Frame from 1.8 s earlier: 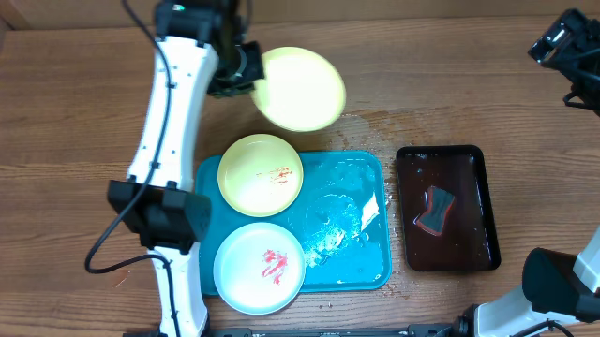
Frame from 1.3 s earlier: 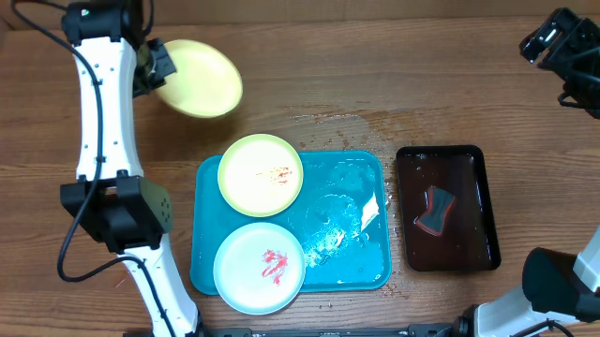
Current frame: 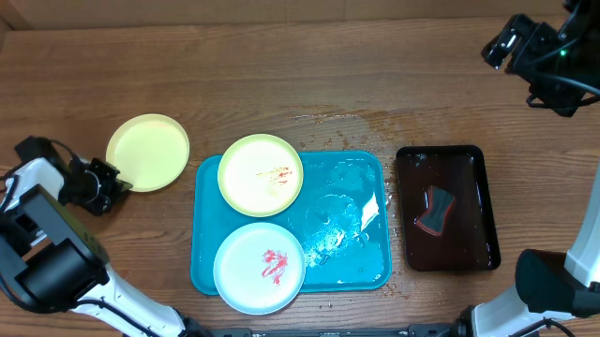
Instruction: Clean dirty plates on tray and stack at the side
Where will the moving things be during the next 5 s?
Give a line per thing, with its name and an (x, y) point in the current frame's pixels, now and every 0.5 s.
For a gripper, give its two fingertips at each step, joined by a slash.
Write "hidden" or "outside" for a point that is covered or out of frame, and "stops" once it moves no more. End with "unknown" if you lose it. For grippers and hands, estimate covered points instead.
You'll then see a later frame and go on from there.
second yellow plate: (261, 175) (261, 175) (261, 175) (261, 175) (261, 175) (267, 176) (286, 182) (306, 195) (312, 197) stops
robot's left gripper: (131, 189)/(131, 189) (117, 212)/(128, 189) (116, 180)/(140, 156) (199, 168)/(231, 160) (204, 177)/(231, 172) (233, 182)/(247, 181) (244, 186)/(244, 186) (271, 193)/(271, 193) (273, 188)/(273, 188) stops
robot's right gripper: (481, 56)/(530, 88) (479, 59)/(527, 91) (479, 58)/(527, 90) (469, 78)/(517, 107) (462, 87)/(509, 114) (462, 87)/(509, 114) (465, 102)/(513, 129) (458, 159)/(485, 174) (434, 202)/(460, 219) (425, 208)/(446, 222) (425, 216)/(425, 217)

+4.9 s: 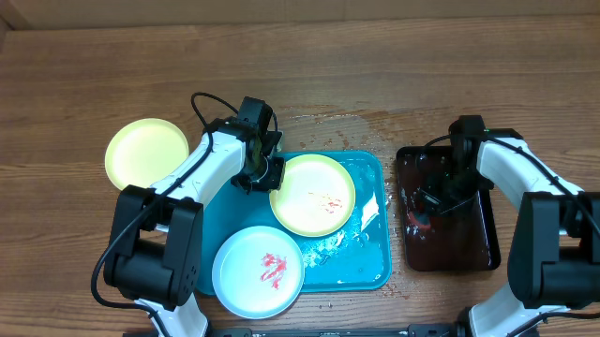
second yellow plate: (312, 196) (312, 196) (312, 196) (312, 196) (313, 196) (325, 198) (337, 200) (332, 194) (316, 187) (313, 192) (310, 196)
green and red sponge: (427, 208) (436, 195) (432, 199) (428, 199) (379, 177) (341, 181) (326, 193) (340, 198) (340, 195) stops
robot's left gripper: (273, 186)/(273, 186) (273, 186)/(273, 186) (273, 186)/(273, 186) (273, 188)/(273, 188) (273, 188)/(273, 188) (290, 190)/(290, 190) (307, 196)/(307, 196) (292, 193)/(292, 193) (277, 190)/(277, 190) (276, 192)/(276, 192) (271, 192)/(271, 192)
robot's right gripper: (424, 214)/(424, 214) (437, 198)/(437, 198) (431, 207)/(431, 207) (433, 199)/(433, 199) (393, 173)/(393, 174) (316, 193)/(316, 193) (330, 198)/(330, 198) (345, 204)/(346, 204) (346, 200)/(346, 200) (341, 190)/(341, 190) (340, 193)/(340, 193)

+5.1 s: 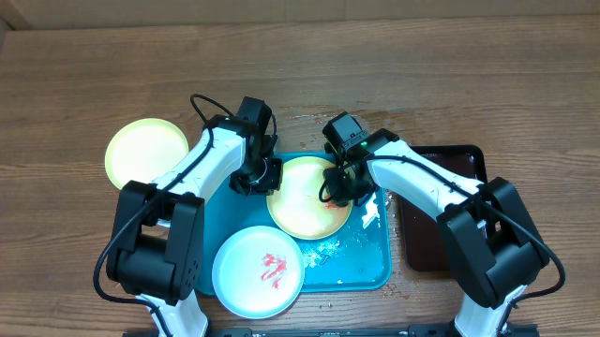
second yellow plate: (309, 198) (308, 201) (311, 194) (314, 196) (318, 196) (321, 194) (327, 191) (333, 193) stops
green and red sponge: (337, 192) (310, 212) (315, 190) (328, 190) (320, 191) (307, 190) (313, 187) (325, 185) (345, 190) (337, 201) (326, 197)
robot's left gripper: (271, 192)/(271, 192) (271, 192)/(271, 192) (272, 191)/(272, 191) (276, 191)/(276, 191) (286, 190)/(286, 190) (282, 188)/(282, 188) (285, 190)/(285, 190) (297, 191)/(297, 191) stops
robot's right gripper: (339, 196)/(339, 196) (308, 227)/(308, 227) (313, 190)/(313, 190) (334, 198)/(334, 198) (297, 187)/(297, 187) (306, 194)/(307, 194) (315, 191)/(315, 191) (314, 187)/(314, 187) (366, 194)/(366, 194) (326, 222)/(326, 222) (327, 192)/(327, 192)

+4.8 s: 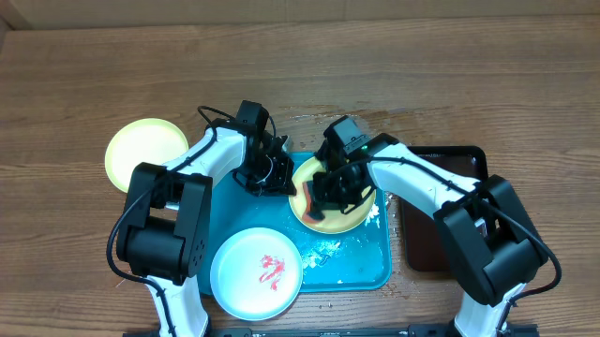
second yellow plate: (332, 193) (332, 194) (330, 192) (328, 191) (325, 190) (322, 189) (333, 179) (346, 171) (394, 170) (420, 172) (439, 173)
green and red sponge: (314, 202) (343, 188) (351, 187) (373, 159) (398, 171) (423, 195) (429, 199) (429, 198) (428, 198) hidden hidden
robot's left gripper: (293, 193)/(293, 193) (293, 193)/(293, 193) (291, 193)/(292, 193) (289, 192)/(289, 191) (286, 190)/(286, 190) (283, 186)/(283, 186) (291, 179)/(291, 179) (307, 160)/(307, 160) (355, 155)/(356, 155) (383, 152)/(383, 152) (414, 157)/(414, 157)
robot's right gripper: (315, 206)/(315, 206) (350, 195)/(350, 195) (358, 202)/(358, 202) (360, 159)/(360, 159) (446, 172)/(446, 172) (422, 198)/(445, 208) (416, 165)/(461, 185) (474, 75)/(523, 107) (505, 58)/(556, 91) (506, 46)/(551, 79) (536, 38)/(569, 76)

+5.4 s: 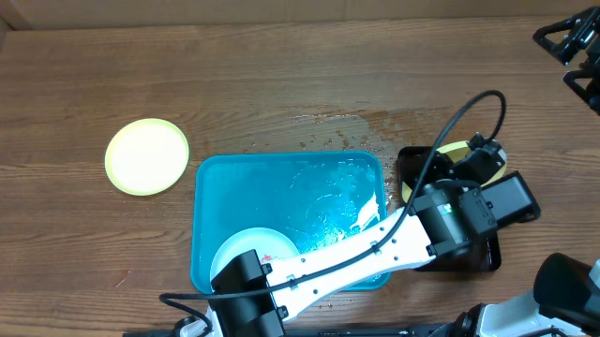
second yellow plate: (454, 174) (449, 183) (445, 175) (419, 122) (330, 96) (260, 111) (178, 140) (146, 160) (143, 161) (151, 150) (153, 149)
robot's left gripper: (427, 154)/(427, 154) (437, 166)/(437, 166) (435, 162)/(435, 162) (384, 123)/(384, 123) (285, 99)/(285, 99) (215, 119)/(215, 119) (155, 167)/(155, 166) (114, 197)/(114, 197) (117, 200)/(121, 191) (125, 179)/(137, 162) (142, 175)/(150, 166)
robot's right gripper: (534, 37)/(564, 75) (530, 38)/(559, 76) (529, 40)/(557, 78) (529, 41)/(557, 79) (529, 41)/(557, 79) (495, 51)/(536, 82) (412, 113)/(457, 132) (378, 130)/(424, 141) stops

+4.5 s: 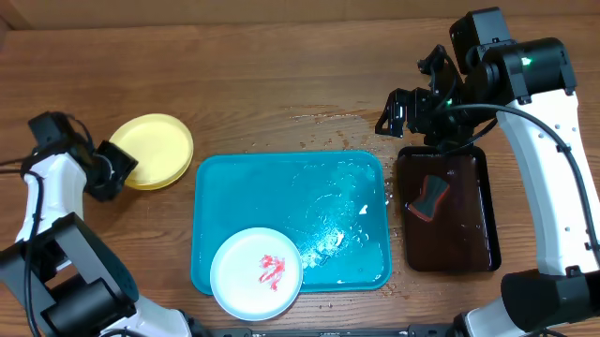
light blue plate: (256, 273) (256, 273) (256, 273) (256, 273) (268, 266) (284, 247) (286, 243) (293, 242) (301, 242) (305, 234) (305, 218)
robot's left gripper: (125, 179)/(137, 162) (142, 175)/(150, 166) (199, 204)/(231, 193) (208, 264)/(246, 249) (223, 270)/(240, 263) (232, 251)/(253, 241) (235, 213)/(254, 206) (228, 238)/(254, 232) (260, 255)/(264, 255) (262, 230)/(262, 230) (261, 211)/(261, 211)
robot's right gripper: (377, 133)/(423, 143) (378, 132)/(425, 142) (387, 129)/(436, 140) (388, 134)/(438, 143) (388, 134)/(438, 144) (388, 135)/(438, 144) (388, 134)/(438, 143) (388, 133)/(438, 142) (388, 133)/(437, 142) (409, 132)/(453, 142) (415, 185)/(449, 197)

